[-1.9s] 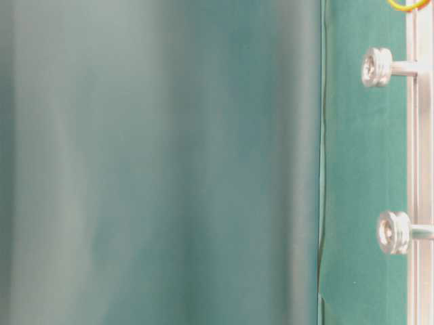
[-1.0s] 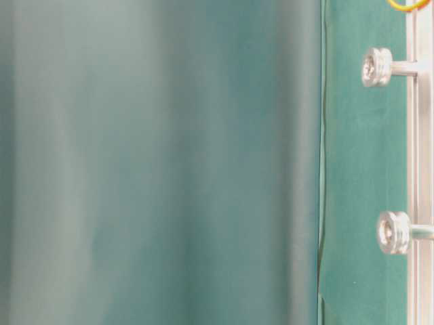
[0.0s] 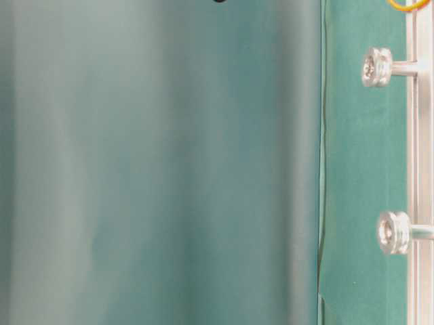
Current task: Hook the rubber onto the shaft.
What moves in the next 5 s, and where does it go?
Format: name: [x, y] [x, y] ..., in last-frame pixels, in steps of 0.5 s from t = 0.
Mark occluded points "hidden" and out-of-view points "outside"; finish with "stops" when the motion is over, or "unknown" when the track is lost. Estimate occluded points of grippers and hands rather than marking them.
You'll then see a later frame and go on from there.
orange rubber ring: [409, 1] [409, 1] [410, 1] [410, 1] [409, 0] [356, 1] [306, 4] [279, 5] [277, 12] [278, 50] [292, 57]
robot's right gripper: outside outside outside outside outside outside outside outside outside outside [237, 8]

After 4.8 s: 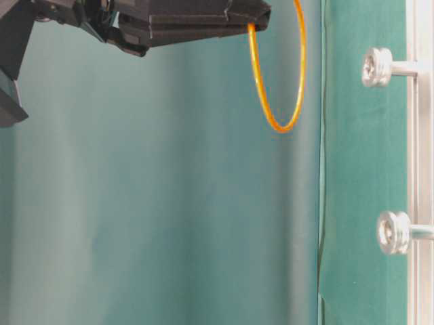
orange rubber ring: [277, 58] [313, 56] [341, 54] [339, 56] [343, 56] [352, 56] [355, 56] [359, 49] [364, 44] [364, 50] [362, 56]
robot's right gripper: [238, 6] [273, 12] [305, 13] [305, 13] [308, 10] [317, 2] [320, 0] outside outside [340, 16] [338, 20]

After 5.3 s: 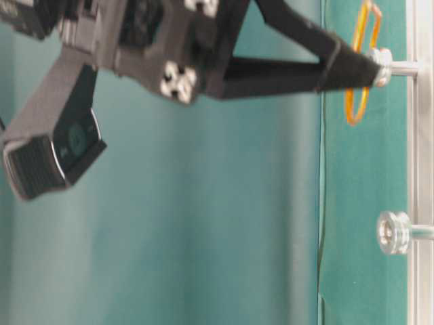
orange rubber ring: [363, 62] [361, 114] [359, 122] [360, 133] [361, 136] [361, 137] [361, 138] [363, 141] [370, 147] [378, 153] [382, 155]
robot's right gripper: [337, 48] [333, 149] [321, 196] [322, 222] [324, 228] [325, 228] [323, 230] [321, 240] [342, 270] [353, 263] [360, 269]

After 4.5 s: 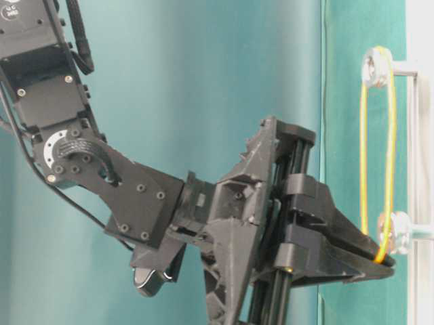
orange rubber ring: [378, 153] [382, 155] [386, 157] [388, 157] [391, 154] [391, 151] [390, 150] stops
robot's right gripper: [352, 263] [360, 269] [374, 270] [376, 272] [390, 256] [384, 225] [379, 200] [380, 199] [373, 199] [326, 197] [225, 152]

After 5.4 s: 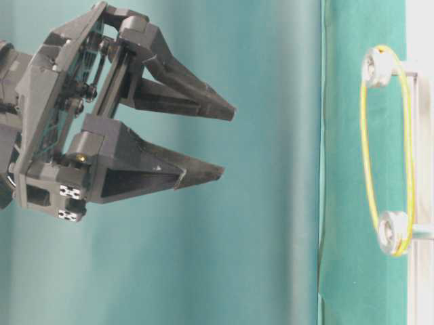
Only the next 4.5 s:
robot's right gripper: [192, 138] [193, 137] [192, 136] [192, 137] [173, 117] [168, 45] outside outside outside unknown

